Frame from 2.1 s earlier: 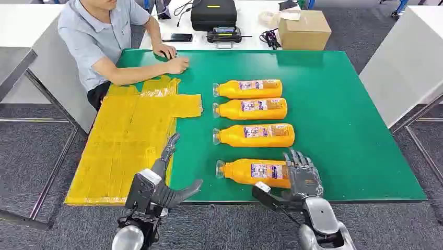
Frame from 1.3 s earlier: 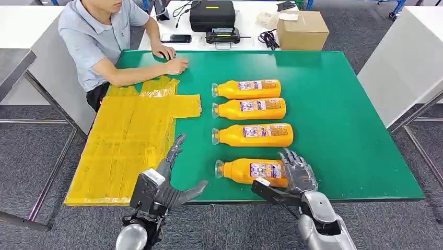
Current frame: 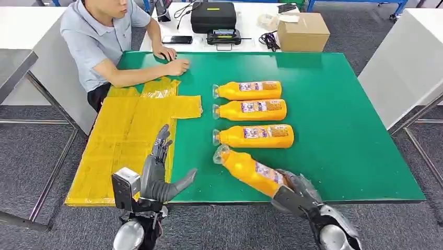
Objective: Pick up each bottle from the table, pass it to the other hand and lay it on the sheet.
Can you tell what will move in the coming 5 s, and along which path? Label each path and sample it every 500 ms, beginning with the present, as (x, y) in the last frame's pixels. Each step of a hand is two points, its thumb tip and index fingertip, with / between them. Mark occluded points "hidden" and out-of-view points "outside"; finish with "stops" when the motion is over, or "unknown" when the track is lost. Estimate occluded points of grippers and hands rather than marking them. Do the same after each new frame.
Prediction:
orange detergent bottle: (255, 173) (238, 152) (208, 152) (199, 157) (190, 162) (189, 162) (188, 156) (173, 150) (168, 146) (136, 145) (145, 154)
left robot hand: (195, 170)/(167, 125) (186, 172)/(168, 130) (205, 180)/(187, 140) (206, 177)/(190, 134) (206, 173)/(193, 128) (205, 173)/(192, 129) (204, 168)/(181, 133) (192, 161)/(163, 133) (172, 162)/(173, 126) (152, 156)/(152, 126) (159, 165)/(160, 137)
right robot hand: (273, 200)/(278, 170) (249, 184)/(259, 148) (226, 182)/(236, 147) (217, 187)/(226, 151) (208, 191)/(215, 155) (207, 192)/(214, 155) (206, 200)/(208, 150) (218, 193)/(227, 148) (221, 185)/(234, 143) (217, 177)/(230, 136) (217, 182)/(231, 141)
human hand (seated person's right) on the left: (184, 61)/(189, 65) (185, 60)/(190, 64) (185, 59)/(190, 63) (185, 59)/(190, 63) (185, 59)/(190, 62) (178, 52)/(185, 56) (176, 51)/(184, 55) (176, 51)/(184, 55) (178, 52)/(186, 57) stops
bystander's hand: outside outside outside outside outside outside outside outside outside (442, 145)/(438, 154) (428, 144)/(423, 158)

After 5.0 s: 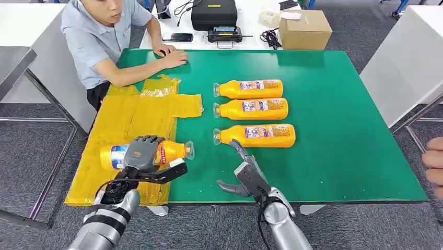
orange detergent bottle: (145, 154) (145, 152) (146, 151) (146, 152) (146, 152) (146, 152) (146, 152) (146, 152) (147, 120) (150, 85) (153, 82)
orange detergent bottle: (255, 135) (255, 135) (255, 135) (255, 135) (255, 135) (255, 135) (265, 145) (269, 151) stops
left robot hand: (159, 165)/(160, 137) (158, 164)/(158, 135) (159, 162)/(158, 132) (159, 162)/(158, 132) (168, 163)/(153, 123) (183, 163)/(143, 108) (189, 164)/(145, 105) (187, 166)/(144, 107) (187, 168)/(144, 109) (189, 169)/(147, 110) (192, 169)/(153, 110)
right robot hand: (217, 182)/(231, 141) (219, 183)/(233, 142) (220, 184)/(235, 143) (222, 184)/(236, 144) (236, 174)/(247, 134) (259, 156)/(264, 117) (268, 156)/(270, 117) (273, 169)/(274, 132) (279, 171)/(280, 135) (281, 167)/(284, 131) (282, 166)/(284, 131)
human hand (seated person's right) on the left: (179, 52)/(188, 57) (179, 52)/(188, 57) (179, 53)/(188, 58) (179, 53)/(188, 59) (193, 78)/(200, 85) (217, 119)/(221, 130) (231, 135)/(234, 149) (198, 143)/(195, 157) (165, 114)/(159, 126) (162, 67)/(161, 76) (176, 47)/(181, 52)
bystander's hand: (428, 144)/(423, 158) (408, 153)/(403, 167) outside outside outside outside outside outside outside outside outside

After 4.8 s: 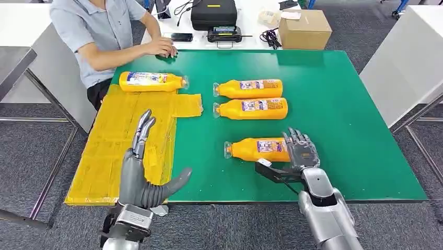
orange detergent bottle: (269, 149) (269, 149) (267, 145) (270, 142) (253, 140) (231, 137) (204, 142) (183, 145) (185, 143) (181, 139) (180, 138)
left robot hand: (190, 170)/(150, 110) (196, 168)/(158, 108) (201, 168)/(165, 108) (205, 169)/(171, 108) (201, 168)/(171, 119) (195, 166)/(170, 133) (201, 162)/(177, 131) (206, 154)/(181, 124) (206, 153)/(183, 125) (201, 148)/(182, 124) (200, 147)/(181, 124)
right robot hand: (281, 167)/(284, 133) (283, 165)/(286, 129) (284, 162)/(285, 132) (286, 159)/(289, 133) (267, 162)/(272, 134) (242, 166)/(250, 134) (221, 168)/(228, 134) (206, 170)/(213, 136) (204, 171)/(209, 137) (201, 176)/(205, 132) (201, 177)/(205, 132)
human hand (seated person's right) on the left: (170, 45)/(176, 51) (184, 49)/(190, 53) stops

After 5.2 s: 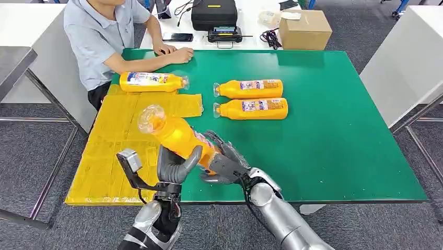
orange detergent bottle: (180, 138) (181, 144) (154, 152) (150, 156) (152, 148) stops
orange detergent bottle: (252, 109) (252, 109) (252, 109) (252, 109) (252, 109) (252, 109) (252, 109) (253, 109) (257, 114) (267, 133) (276, 153)
left robot hand: (199, 147)/(181, 124) (176, 158)/(181, 127) (161, 164)/(161, 136) (160, 166)/(162, 138) (165, 160)/(166, 133) (166, 162)/(168, 133) (174, 163)/(168, 131) (199, 163)/(165, 119) (206, 169)/(172, 123) (209, 176)/(179, 127) (213, 184)/(186, 131)
right robot hand: (201, 177)/(206, 132) (213, 178)/(223, 133) (218, 176)/(227, 133) (221, 174)/(230, 131) (222, 173)/(232, 131) (224, 173)/(235, 131) (232, 172)/(246, 129) (263, 162)/(286, 123) (292, 165)/(303, 127) (294, 169)/(302, 132) (296, 173)/(302, 137)
human hand (seated person's right) on the left: (188, 49)/(193, 52) (188, 49)/(193, 52) (188, 49)/(193, 52) (188, 49)/(193, 52) (188, 50)/(193, 53) (187, 50)/(193, 52) (189, 45)/(196, 48) (205, 47)/(214, 53) (224, 104)/(229, 114) (196, 119)/(198, 131) (168, 135)/(168, 148)

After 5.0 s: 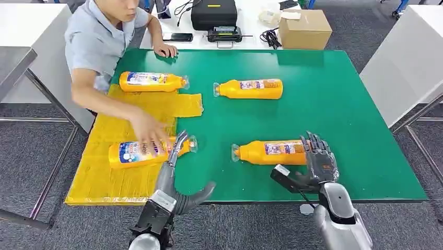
orange detergent bottle: (152, 151) (148, 108) (147, 99) stops
orange detergent bottle: (276, 153) (276, 153) (276, 153) (277, 148) (273, 146) (248, 140) (228, 141) (213, 145) (203, 148) (198, 148) (196, 148)
left robot hand: (213, 184)/(186, 131) (220, 186)/(194, 132) (225, 187)/(201, 131) (228, 188)/(206, 133) (226, 186)/(205, 135) (210, 176)/(186, 144) (207, 170)/(183, 144) (208, 165)/(185, 139) (212, 166)/(189, 136) (211, 161)/(187, 131) (208, 155)/(184, 129)
right robot hand: (296, 173)/(302, 137) (289, 169)/(293, 132) (286, 170)/(289, 132) (288, 165)/(292, 135) (283, 163)/(287, 136) (256, 163)/(263, 135) (239, 165)/(243, 135) (226, 169)/(230, 138) (217, 171)/(222, 140) (212, 172)/(217, 142) (209, 174)/(213, 141)
human hand (seated person's right) on the left: (168, 135)/(168, 148) (162, 95)/(157, 105) (178, 46)/(181, 50) (189, 49)/(195, 51) stops

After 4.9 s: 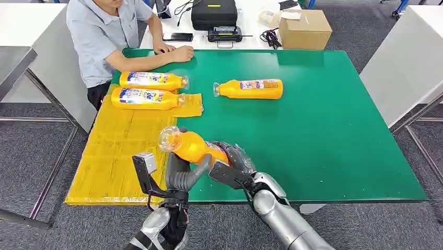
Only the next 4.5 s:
orange detergent bottle: (196, 148) (195, 147) (193, 148) (187, 145) (127, 141) (130, 146) (138, 146) (141, 144) (141, 142) (142, 140)
left robot hand: (209, 155)/(184, 128) (206, 152)/(183, 129) (204, 152)/(180, 130) (193, 167)/(195, 129) (148, 155)/(149, 126) (150, 159)/(151, 134) (160, 159)/(162, 131) (167, 160)/(167, 127) (174, 161)/(170, 124) (181, 163)/(173, 121)
right robot hand: (209, 173)/(213, 142) (208, 178)/(213, 135) (208, 180)/(215, 137) (224, 180)/(237, 140) (237, 169)/(258, 133) (236, 169)/(255, 131) (235, 167)/(254, 130) (237, 168)/(255, 132) (239, 169)/(257, 135) (242, 170)/(259, 139)

